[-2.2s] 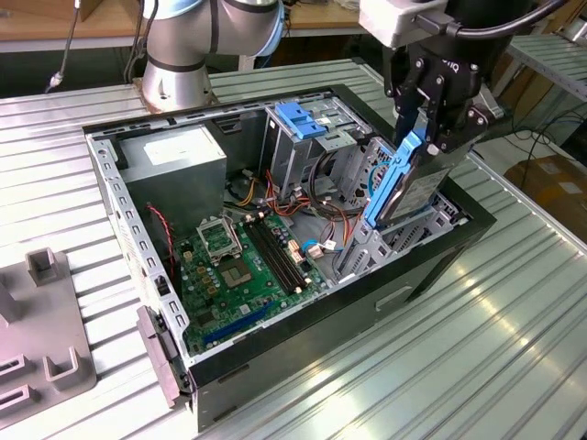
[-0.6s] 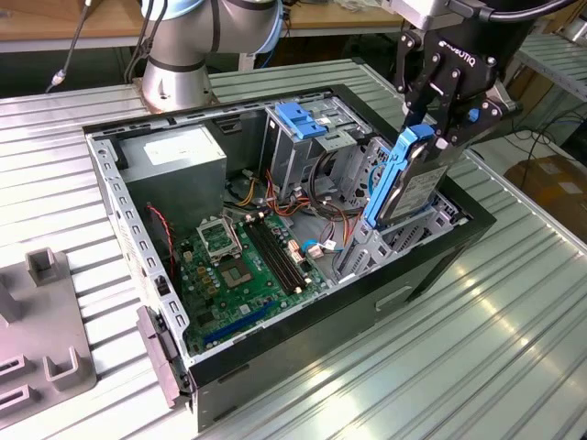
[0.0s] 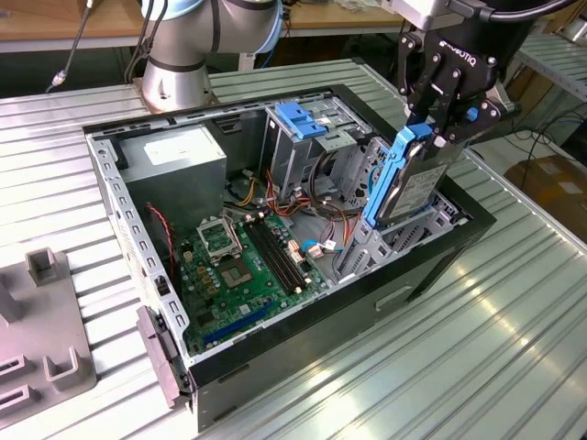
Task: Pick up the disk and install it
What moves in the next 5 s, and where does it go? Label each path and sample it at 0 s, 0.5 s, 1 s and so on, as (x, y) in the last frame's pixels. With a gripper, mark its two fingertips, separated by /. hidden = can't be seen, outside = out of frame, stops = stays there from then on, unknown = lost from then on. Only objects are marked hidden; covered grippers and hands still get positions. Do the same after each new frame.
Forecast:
gripper: (413, 136)/(429, 152) (416, 131)/(432, 147) (414, 133)/(429, 148) (413, 134)/(429, 149) (414, 134)/(429, 150) (412, 137)/(428, 153) (412, 139)/(428, 154) (412, 138)/(428, 155) (413, 134)/(433, 153) (418, 132)/(438, 152) (426, 131)/(445, 150)

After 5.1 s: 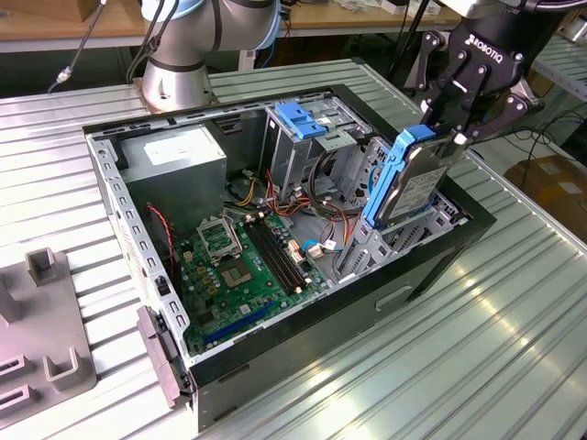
gripper: (426, 131)/(446, 150) (428, 132)/(446, 150) (434, 129)/(449, 143) (436, 128)/(451, 142) (435, 130)/(450, 144) (435, 130)/(450, 144) (434, 130)/(450, 145) (435, 125)/(454, 143) (436, 122)/(456, 141) (434, 123)/(454, 141) (430, 124)/(450, 142)

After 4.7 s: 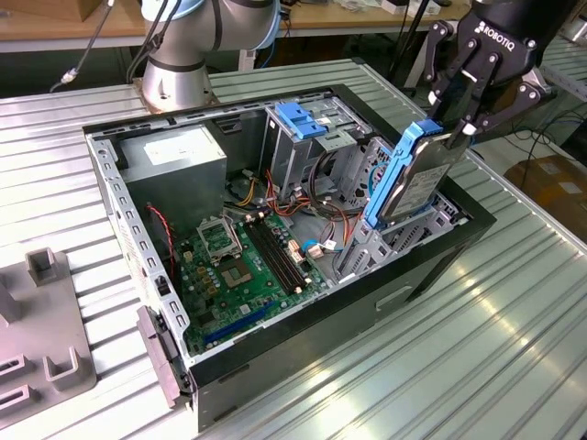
gripper: (433, 123)/(453, 142) (429, 124)/(449, 143) (425, 126)/(445, 144) (421, 126)/(441, 145) (419, 127)/(439, 146) (415, 130)/(435, 149) (413, 133)/(433, 152) (415, 136)/(431, 151) (418, 129)/(435, 145) stops

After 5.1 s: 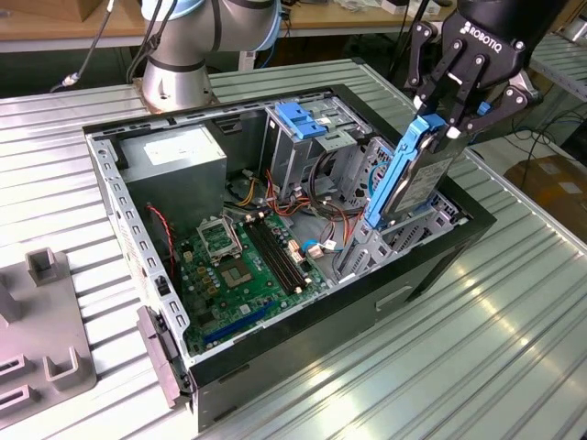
hard disk in blue caddy: (426, 163) (426, 164) (422, 170) (421, 173) (421, 173) (410, 192) (399, 212) (388, 231) (383, 238) stops
gripper: (419, 130)/(436, 145) (420, 132)/(437, 147) (415, 140)/(432, 155) (413, 144)/(430, 159) (413, 144)/(429, 159) (411, 141)/(432, 161) (411, 142)/(431, 160) (418, 157)/(422, 161) (424, 167)/(424, 167) stops

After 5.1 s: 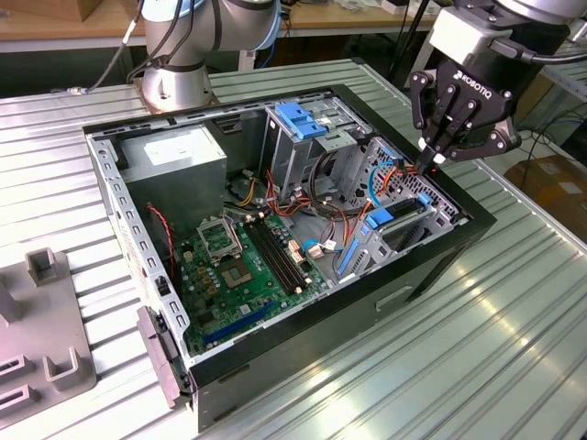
gripper: (424, 168)/(424, 168) (424, 167)/(424, 168) (437, 162)/(437, 162) (445, 158)/(445, 158) (446, 157)/(446, 157) (452, 154)/(452, 154) stops

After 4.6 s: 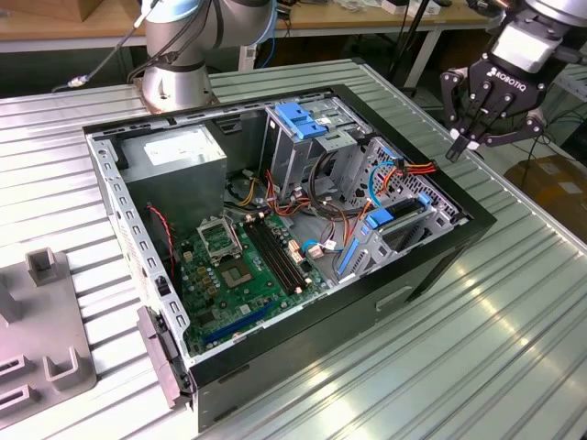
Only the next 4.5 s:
gripper: (453, 153)/(454, 153) (453, 154)/(453, 154) (452, 156)/(453, 156) (452, 155)/(453, 155) (451, 152)/(451, 152) (450, 152)/(450, 152) (442, 151)/(456, 156) (439, 153)/(457, 159) (437, 153)/(455, 159) (435, 157)/(452, 161)

